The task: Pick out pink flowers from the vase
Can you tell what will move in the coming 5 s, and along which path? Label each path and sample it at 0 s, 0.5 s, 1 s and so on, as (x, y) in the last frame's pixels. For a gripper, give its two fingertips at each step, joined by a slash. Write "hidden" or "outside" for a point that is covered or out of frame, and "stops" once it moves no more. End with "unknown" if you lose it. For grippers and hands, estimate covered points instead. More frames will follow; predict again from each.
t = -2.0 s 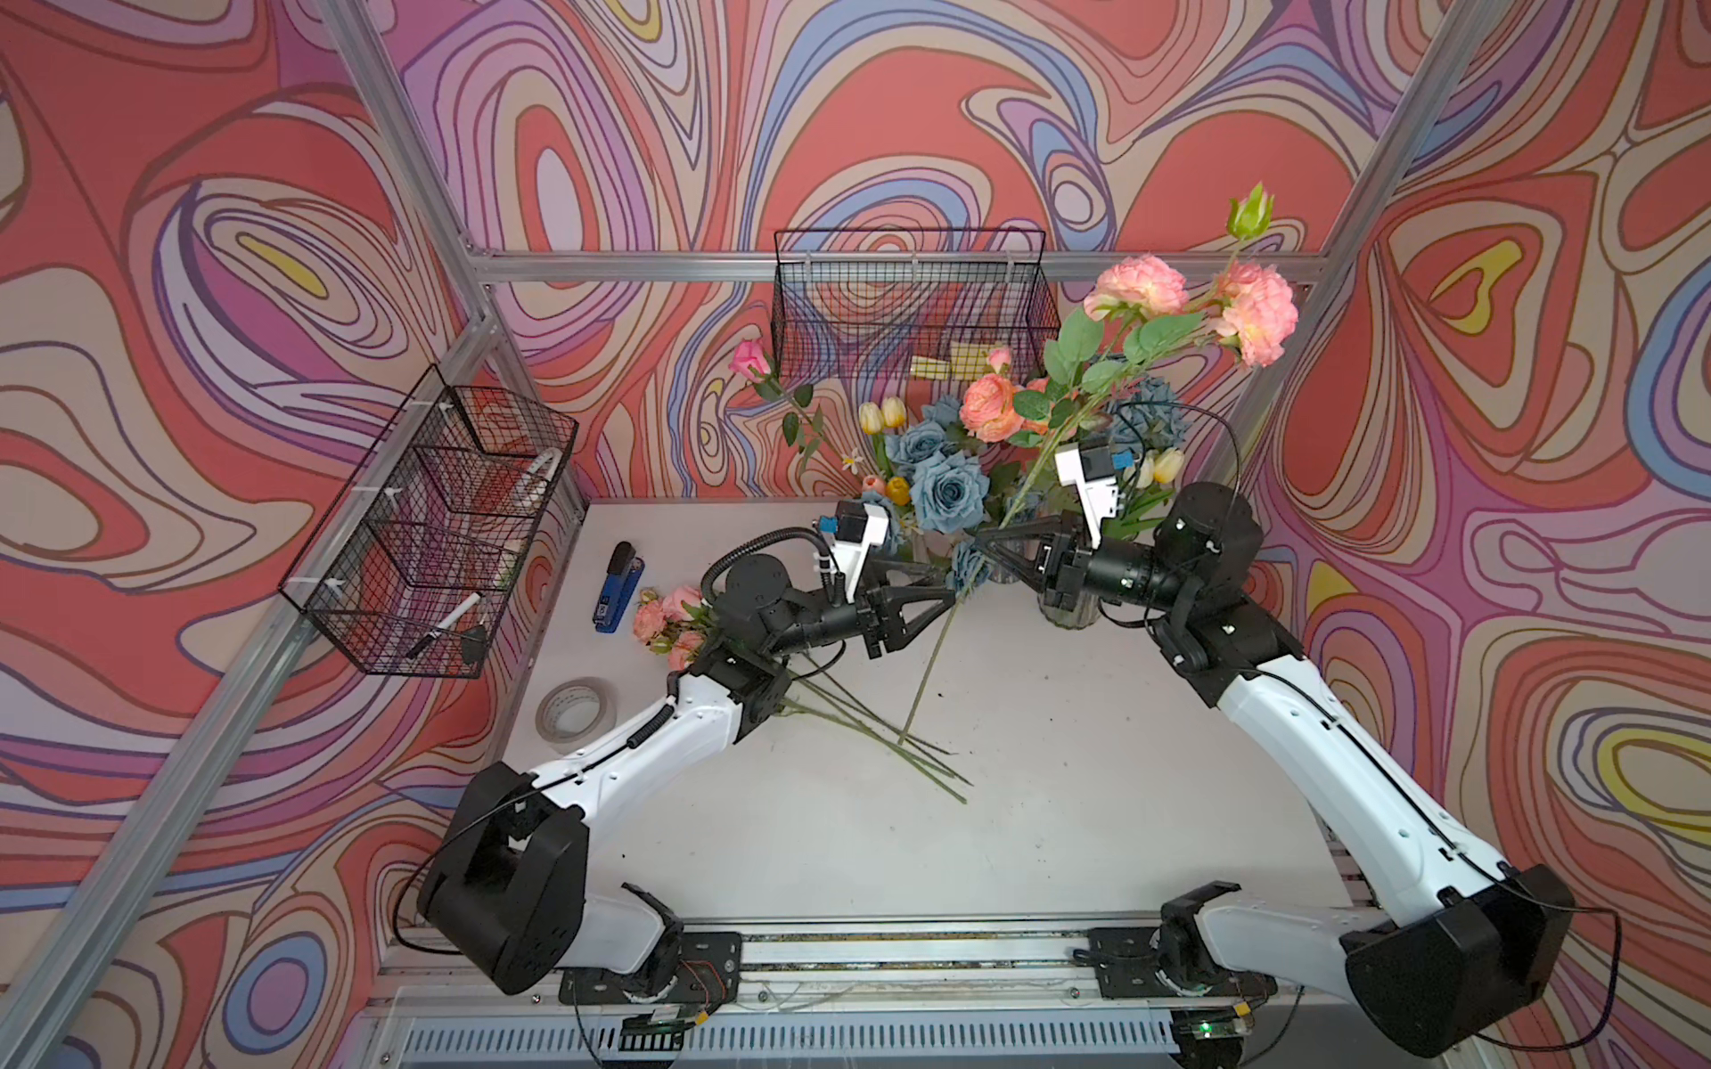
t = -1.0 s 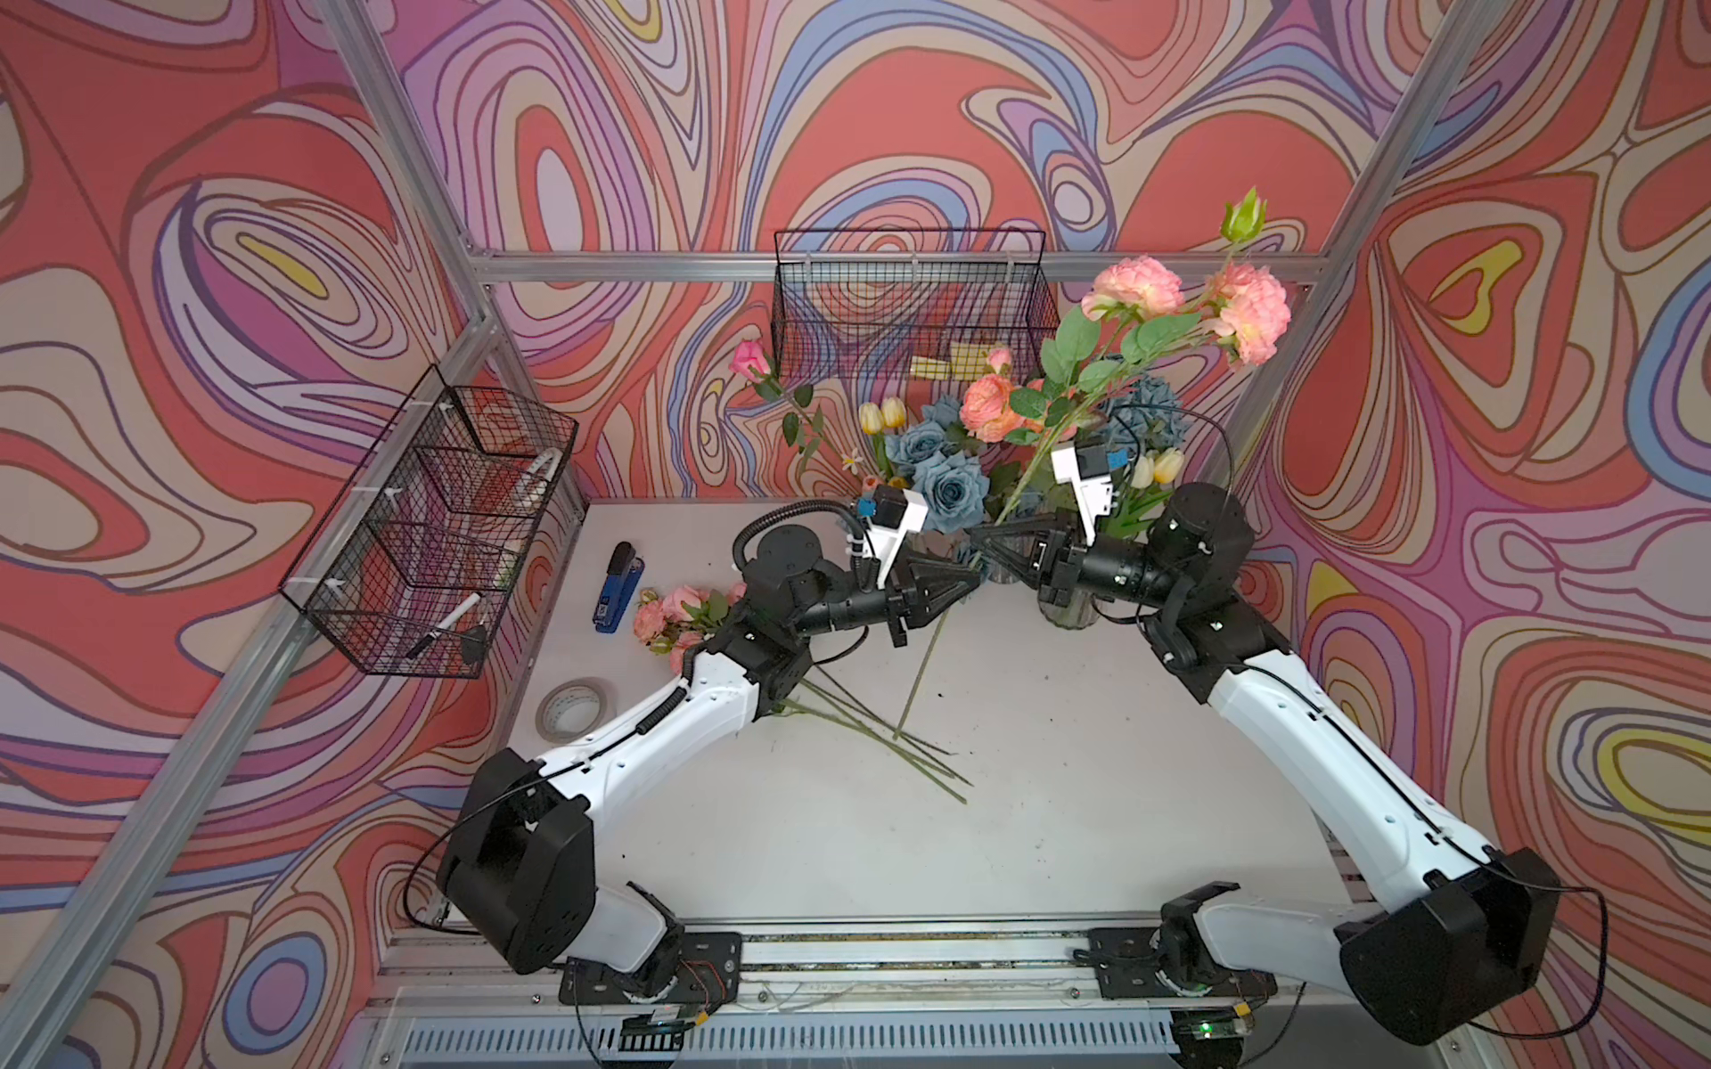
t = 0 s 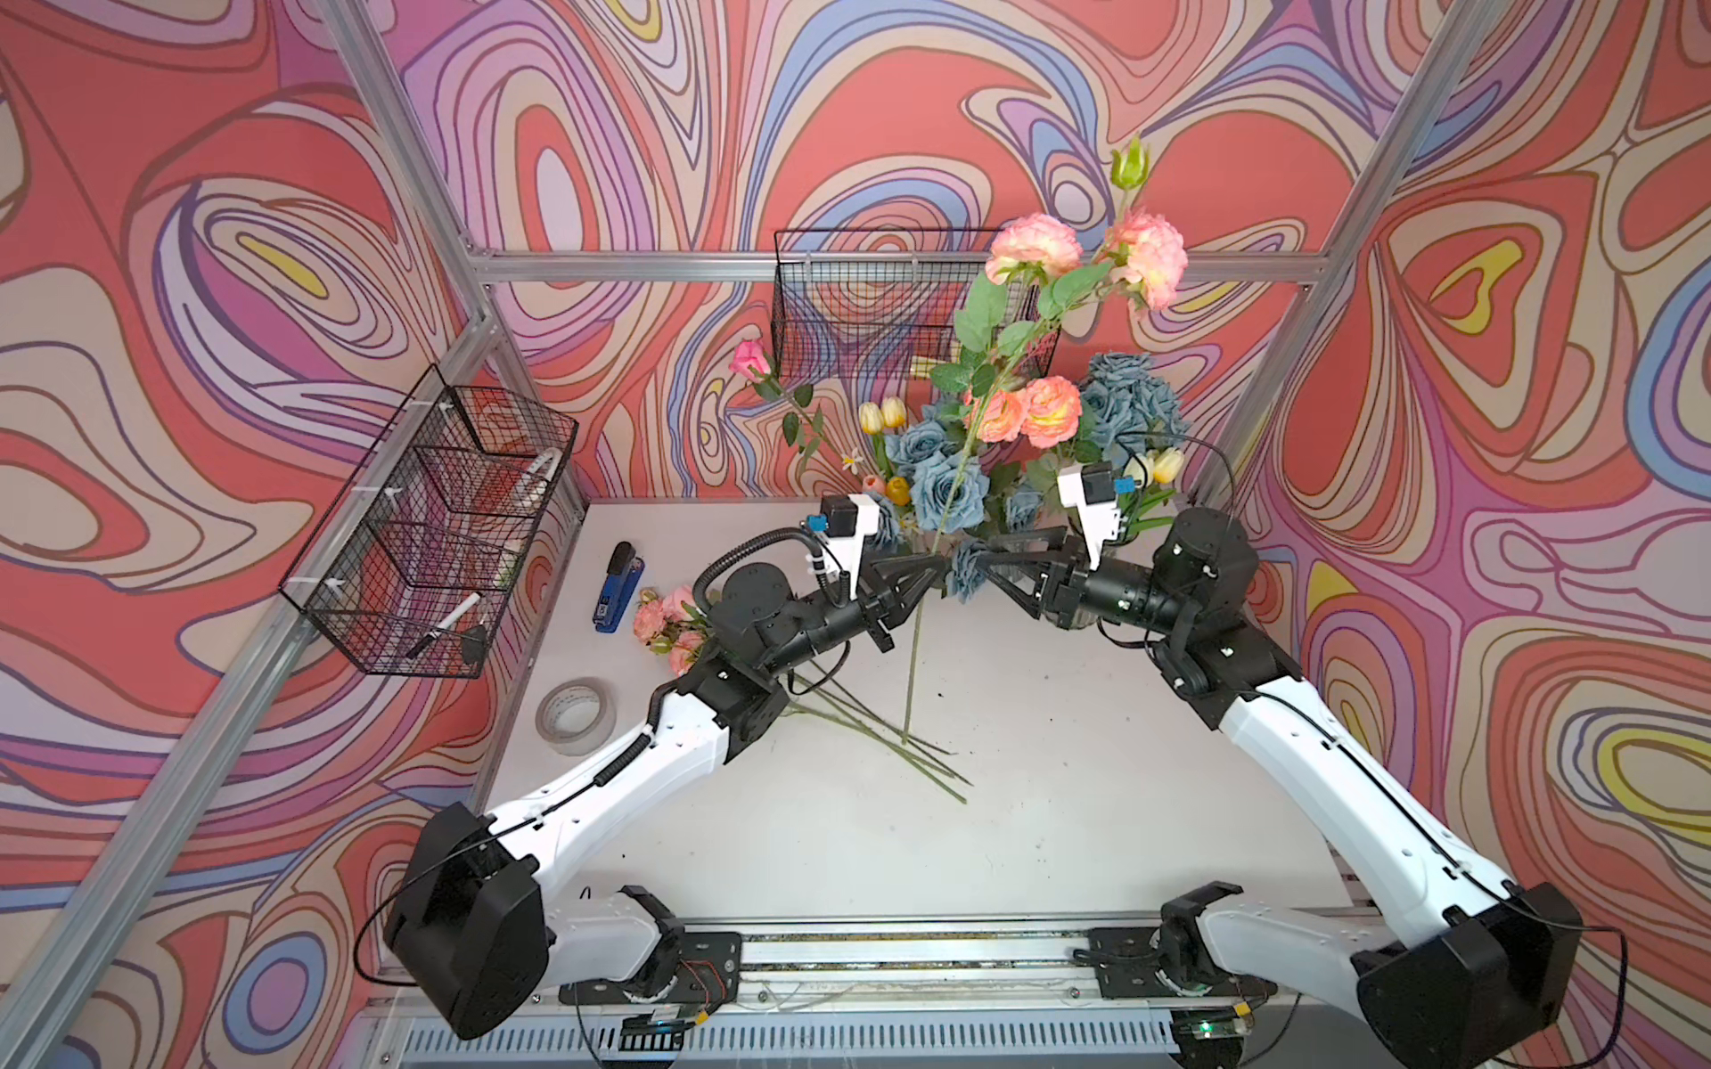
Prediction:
light pink peony stem: (1029, 337) (842, 318) (778, 394) (713, 470) (670, 535) (665, 580) (681, 605) (693, 614) (701, 619) stops
robot's left gripper: (941, 558)/(943, 560) (863, 533)/(866, 534) (800, 561)/(803, 560) (773, 601)/(776, 599) (765, 626)/(767, 624) (769, 652)/(771, 649) (781, 673)/(783, 671) (800, 686)/(802, 684) (816, 695)/(822, 687) (812, 698)/(830, 679) (807, 687)/(839, 669)
robot's right gripper: (979, 561)/(989, 543) (980, 568)/(994, 551) (978, 590)/(1010, 569) (982, 600)/(1016, 582) (989, 597)/(1026, 582) (1035, 600)/(1089, 605) (1079, 602)/(1138, 614) (1074, 593)/(1133, 602) (1061, 582)/(1120, 590) (1056, 567)/(1116, 571) (1056, 557)/(1108, 555)

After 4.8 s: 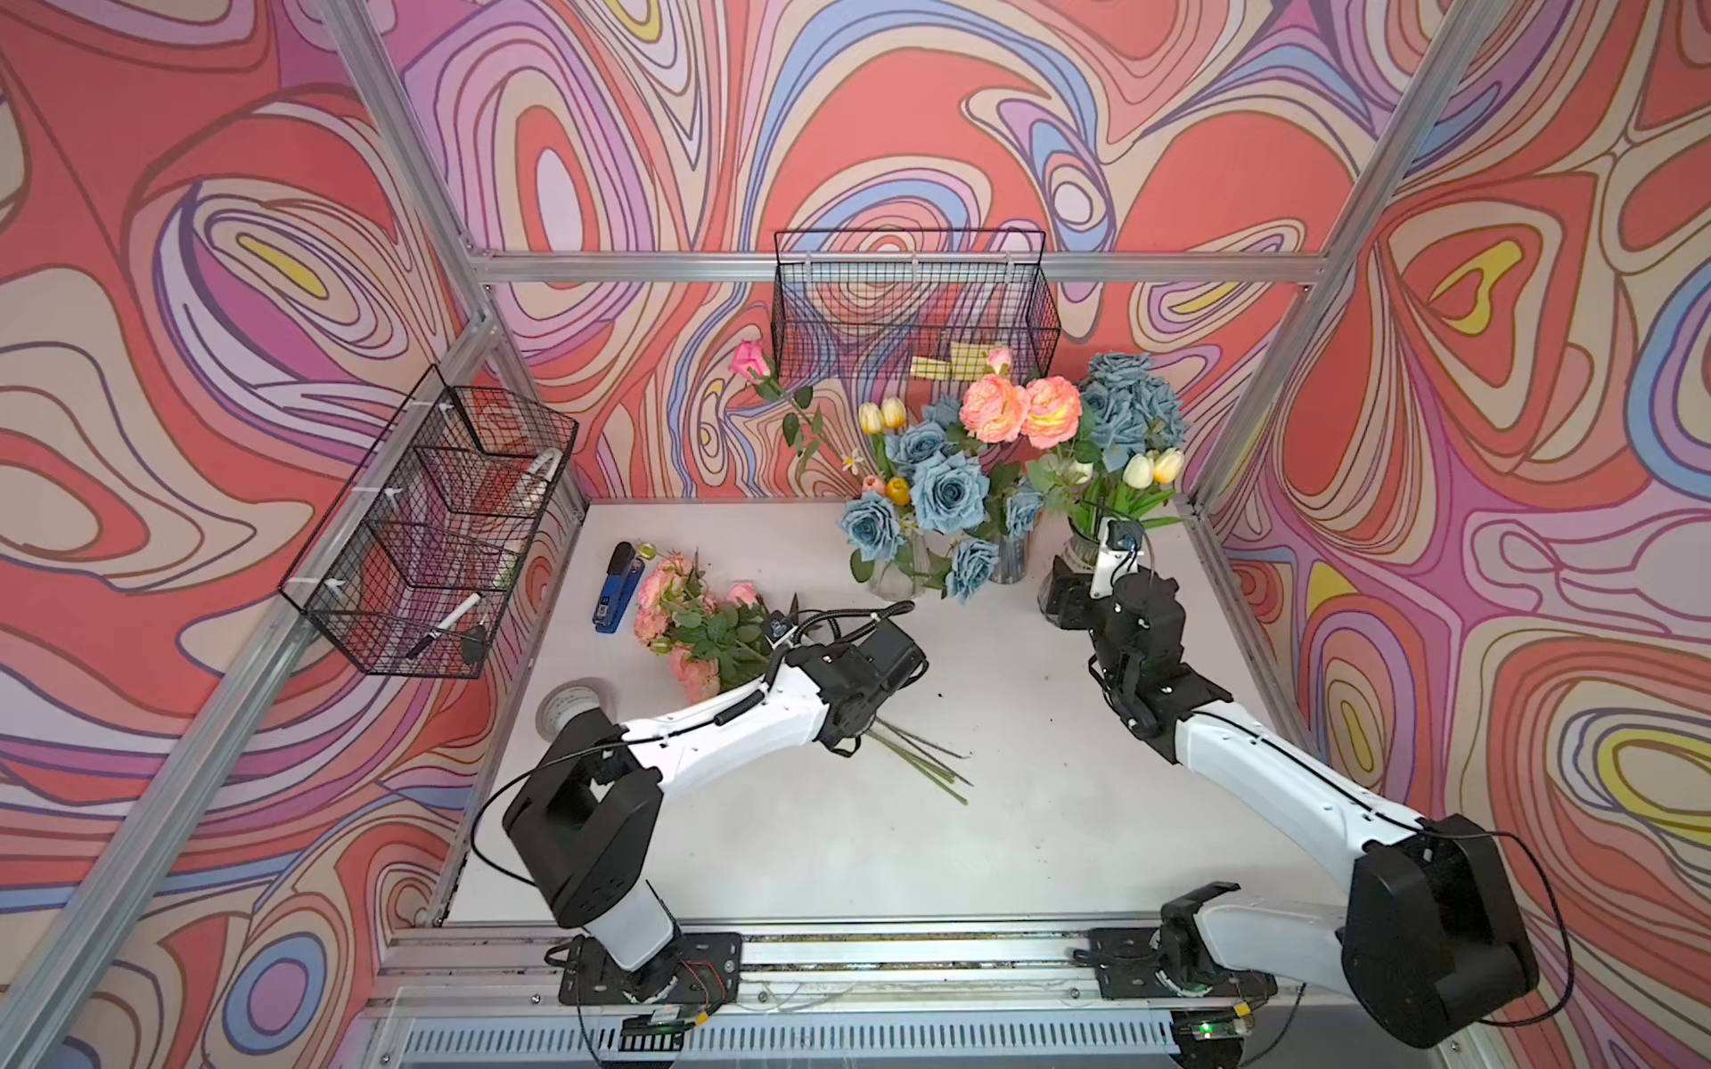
coral pink peony stem: (1029, 444) (1029, 444) (1029, 444) (1029, 444) (1029, 444) (1029, 444) (1085, 420) (1084, 403) (1123, 369) (1174, 332) (1231, 317)
robot's left gripper: (805, 686)/(827, 667) (825, 672)/(886, 654) (834, 667)/(894, 657) (837, 657)/(897, 649) (833, 662)/(894, 655) (829, 664)/(889, 657) (831, 661)/(891, 656) (834, 662)/(893, 657) (837, 664)/(896, 659) (844, 659)/(901, 655) (861, 651)/(917, 660)
robot's right gripper: (1057, 559)/(1115, 559) (1058, 550)/(1107, 545) (1054, 542)/(1096, 535) (1066, 531)/(1101, 526) (1059, 517)/(1090, 512) (1063, 506)/(1078, 504) (1071, 497)/(1076, 497) (1078, 487)/(1083, 487) (1097, 453)/(1102, 452) (1129, 416)/(1135, 416) (1154, 402)/(1160, 402)

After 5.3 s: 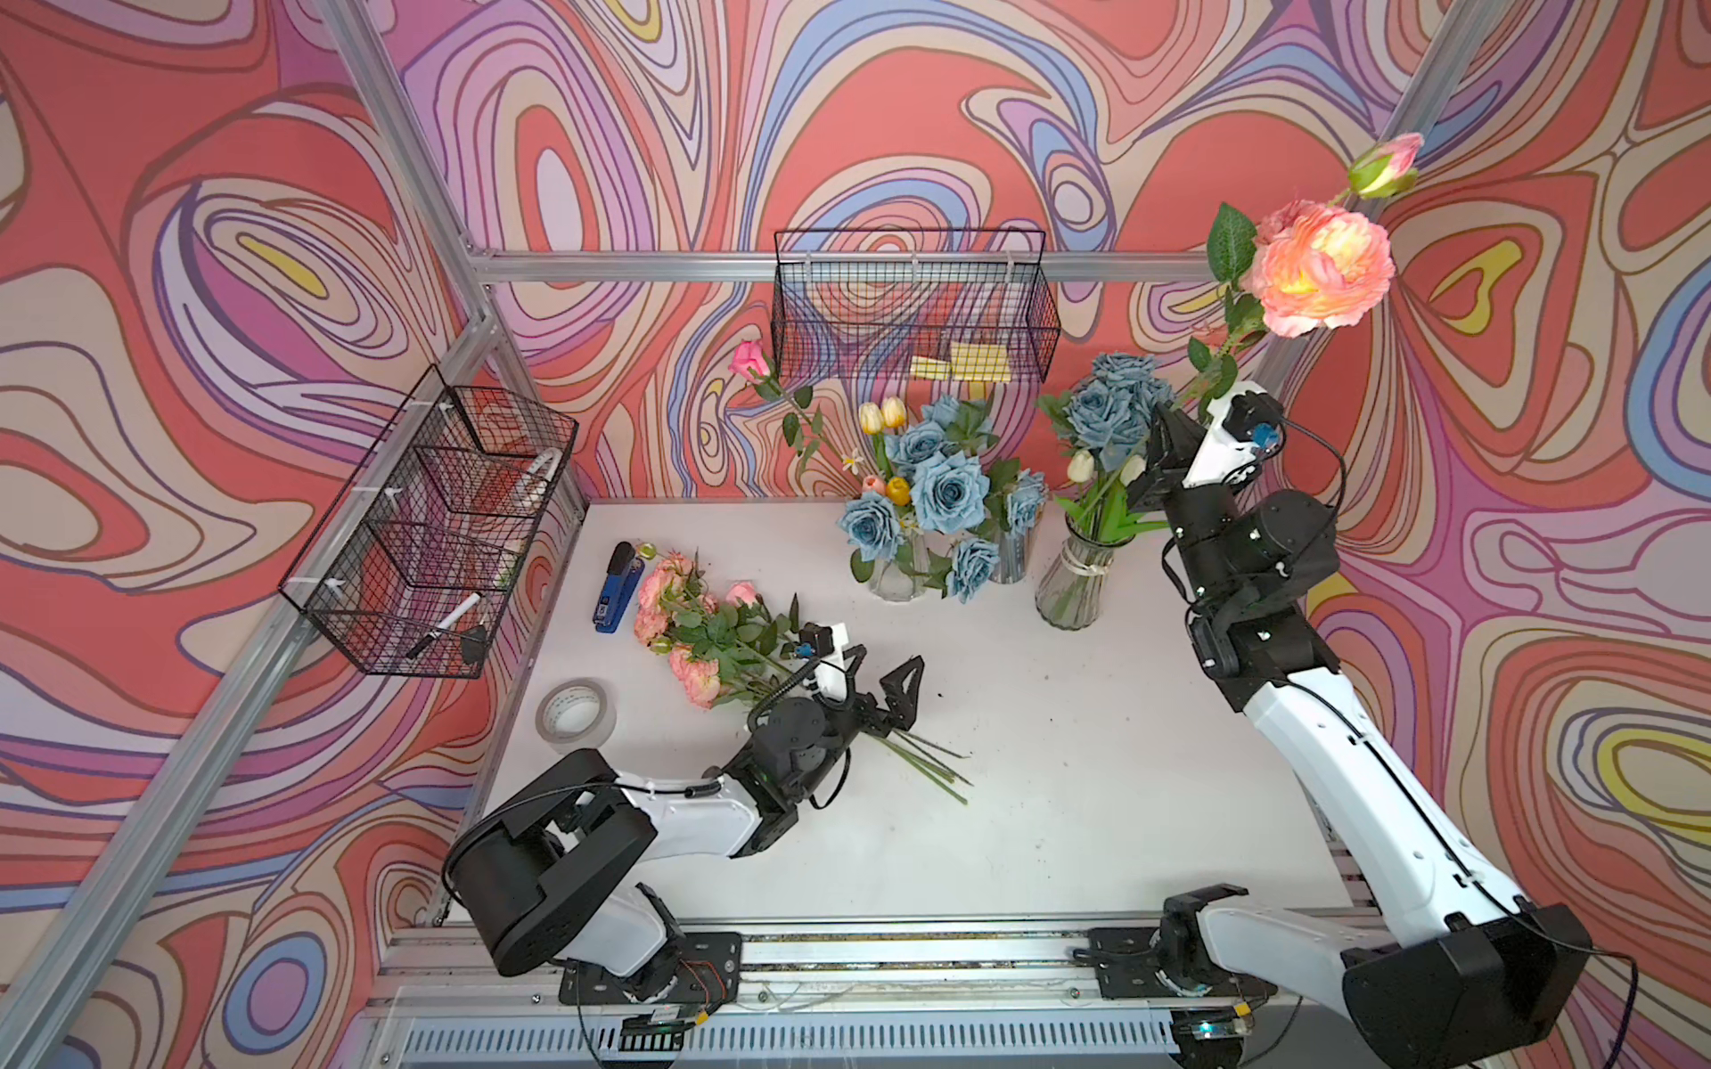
coral pink peony stem: (1270, 315) (1257, 315) (1192, 331) (1136, 351) (1102, 391) (1094, 412) (1099, 417) (1103, 421) (1099, 418) (1059, 397) (954, 369)
robot's left gripper: (866, 648)/(921, 660) (884, 650)/(937, 673) (895, 645)/(945, 675) (931, 629)/(968, 670) (980, 608)/(1005, 654) (1017, 586)/(1034, 619) (1026, 584)/(1032, 599) (1030, 592)/(1032, 596) (1028, 589)/(1030, 591) (1007, 565)/(1009, 566) (953, 540)/(955, 541)
robot's right gripper: (1157, 406)/(1163, 406) (1128, 425)/(1133, 424) (1078, 461)/(1082, 459) (1034, 505)/(1036, 503) (1012, 548)/(1013, 546) (1017, 561)/(1017, 559) (1018, 567)/(1019, 565) (1020, 565)/(1021, 563) (1021, 568)/(1026, 561) (1023, 578)/(1040, 561) (1030, 568)/(1056, 555)

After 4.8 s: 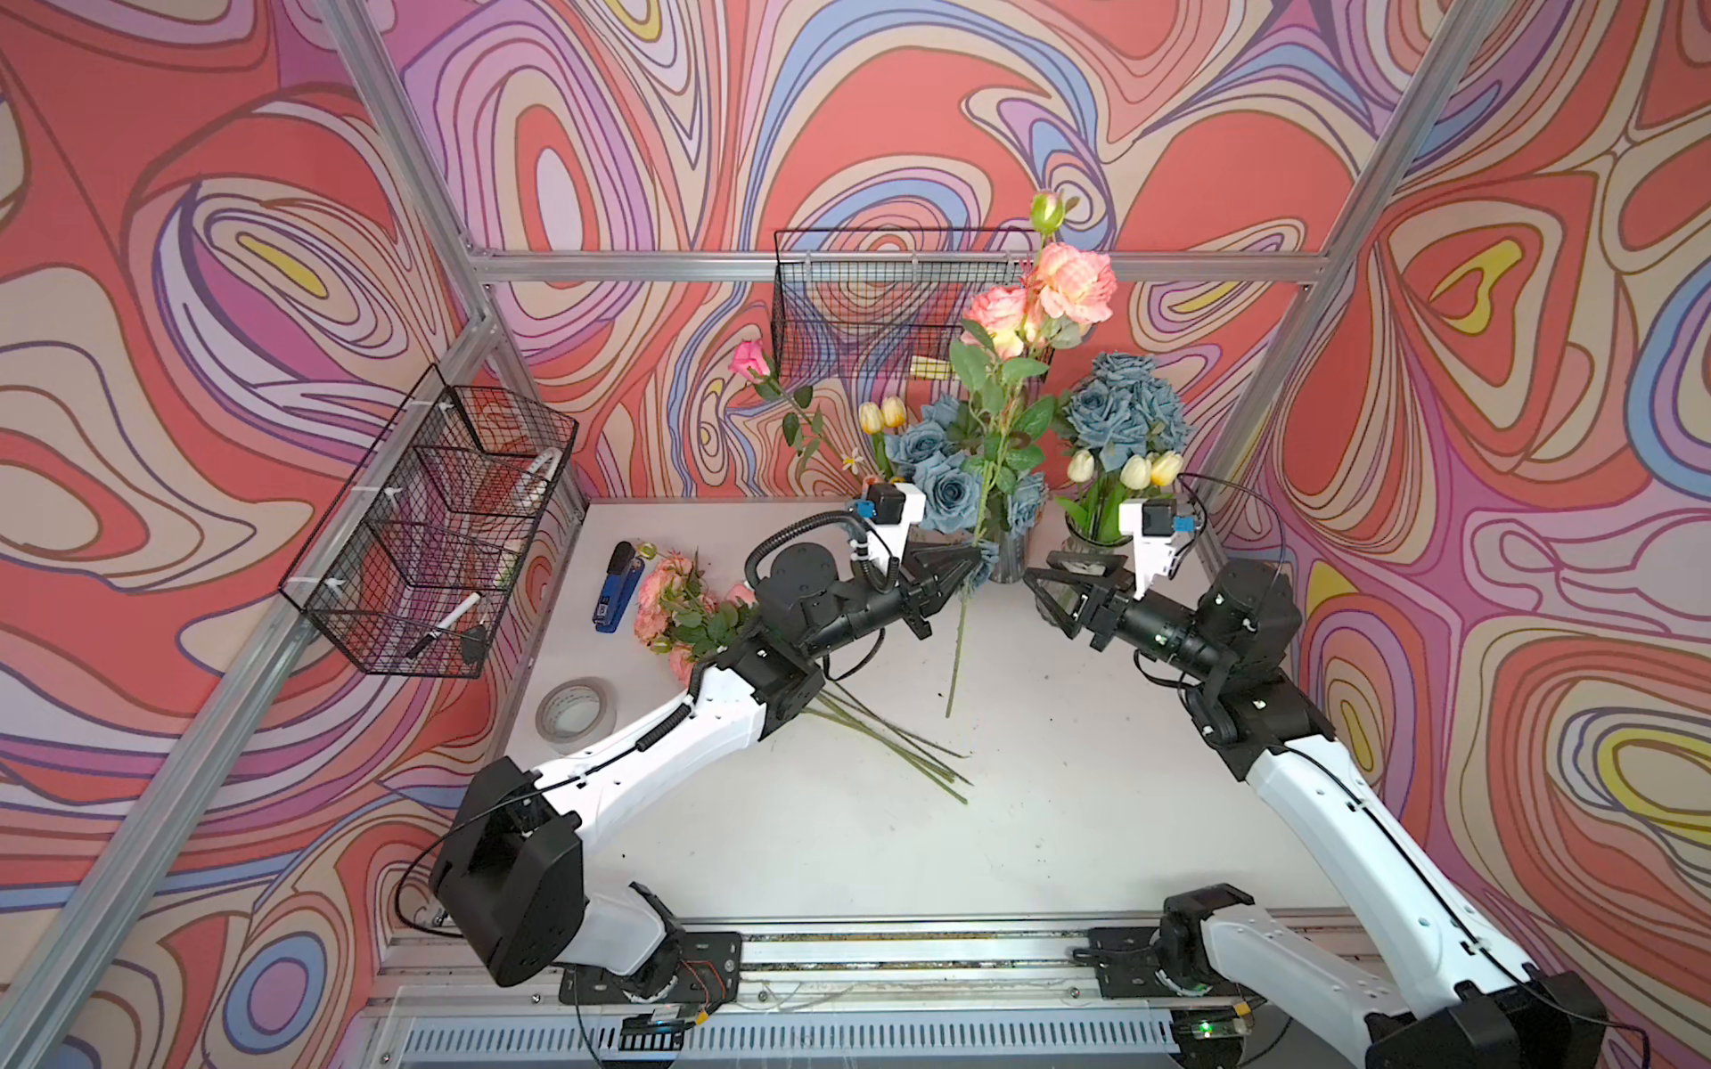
coral pink peony stem: (1011, 371) (870, 364) (756, 384) (690, 444) (671, 521) (690, 569) (716, 594) (739, 611) (757, 615) (769, 619) (773, 620)
robot's left gripper: (977, 549)/(979, 551) (897, 528)/(900, 529) (806, 538)/(809, 537) (764, 569)/(767, 568) (770, 612)/(772, 609) (798, 644)/(800, 641) (824, 663)/(826, 661) (840, 678)/(841, 676) (842, 687)/(846, 682) (839, 685)/(852, 670) (795, 662)/(816, 639)
robot's right gripper: (1027, 572)/(1049, 558) (1031, 565)/(1073, 556) (1060, 561)/(1118, 569) (1069, 561)/(1129, 573) stops

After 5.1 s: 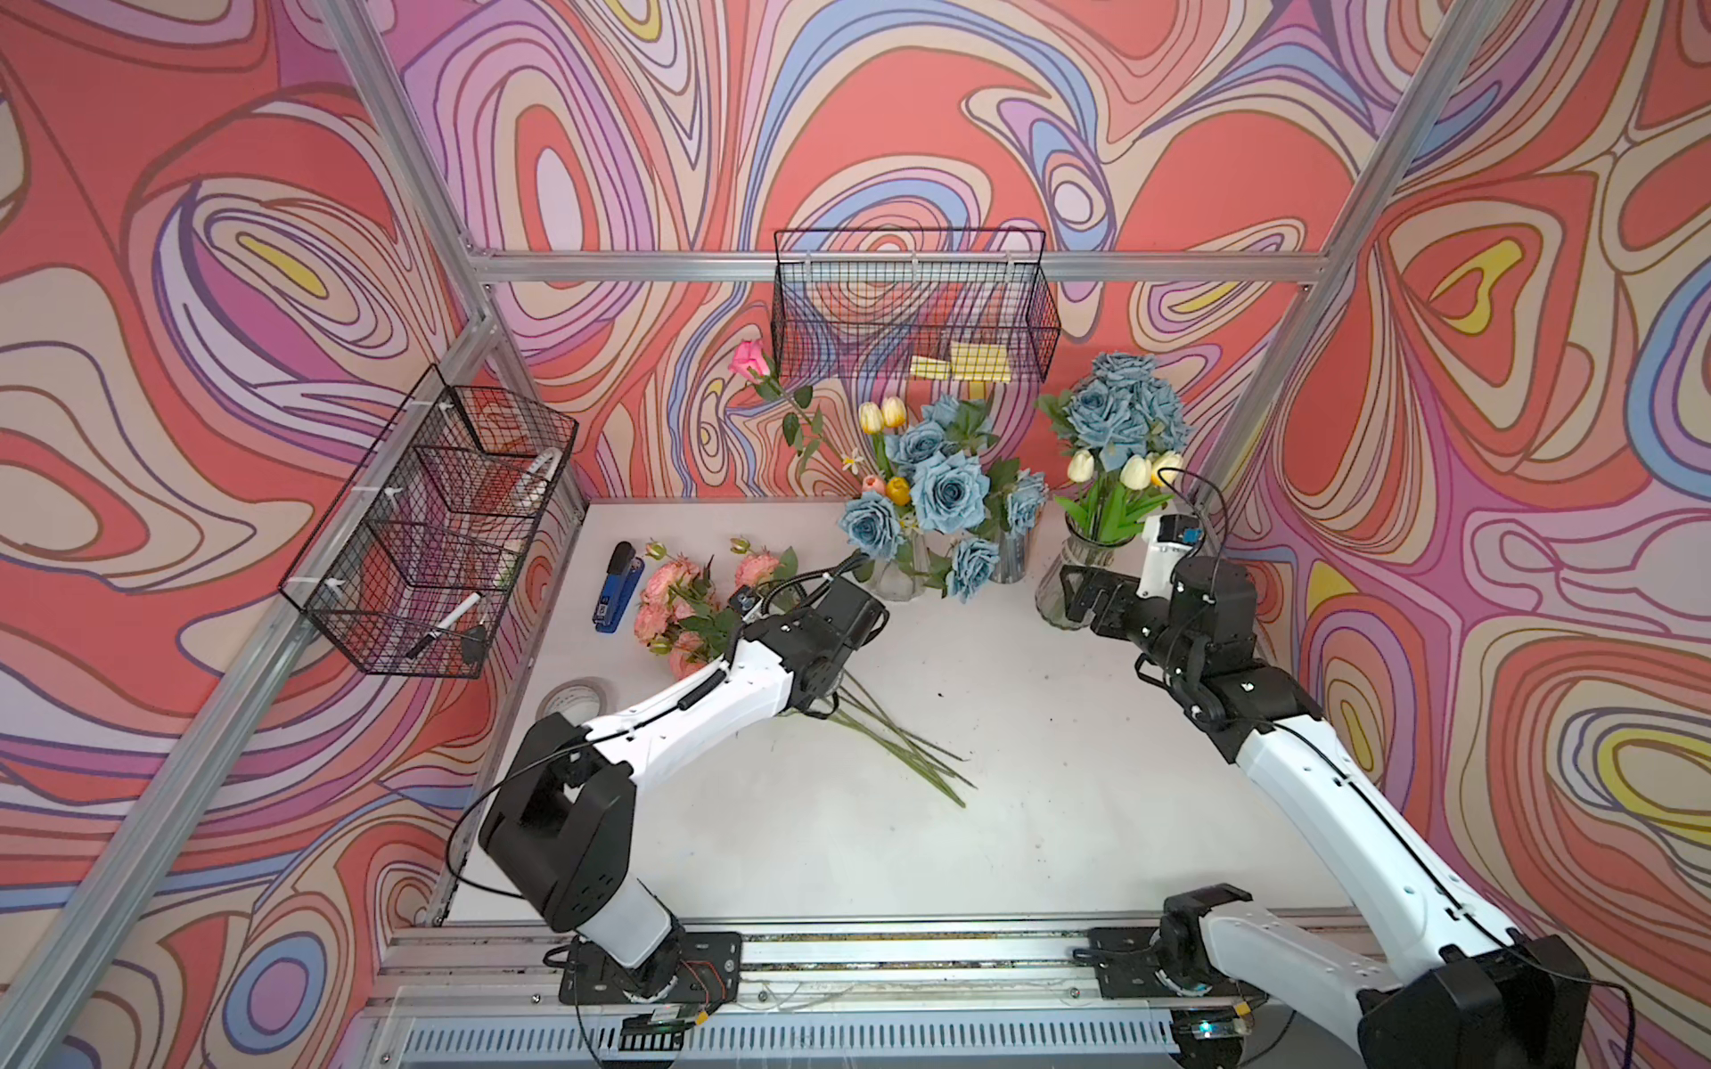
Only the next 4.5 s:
robot's left gripper: (786, 661)/(809, 637) (761, 629)/(822, 598) (737, 587)/(808, 578) (691, 601)/(763, 605) (654, 648)/(721, 646) stops
robot's right gripper: (1064, 570)/(1125, 583) (1060, 581)/(1122, 596) (1065, 610)/(1127, 628) (1090, 634)/(1156, 653) (1104, 622)/(1173, 638) (1093, 622)/(1162, 633) (1072, 630)/(1138, 633) (1077, 628)/(1144, 632) (1090, 612)/(1155, 622) (1089, 614)/(1153, 624)

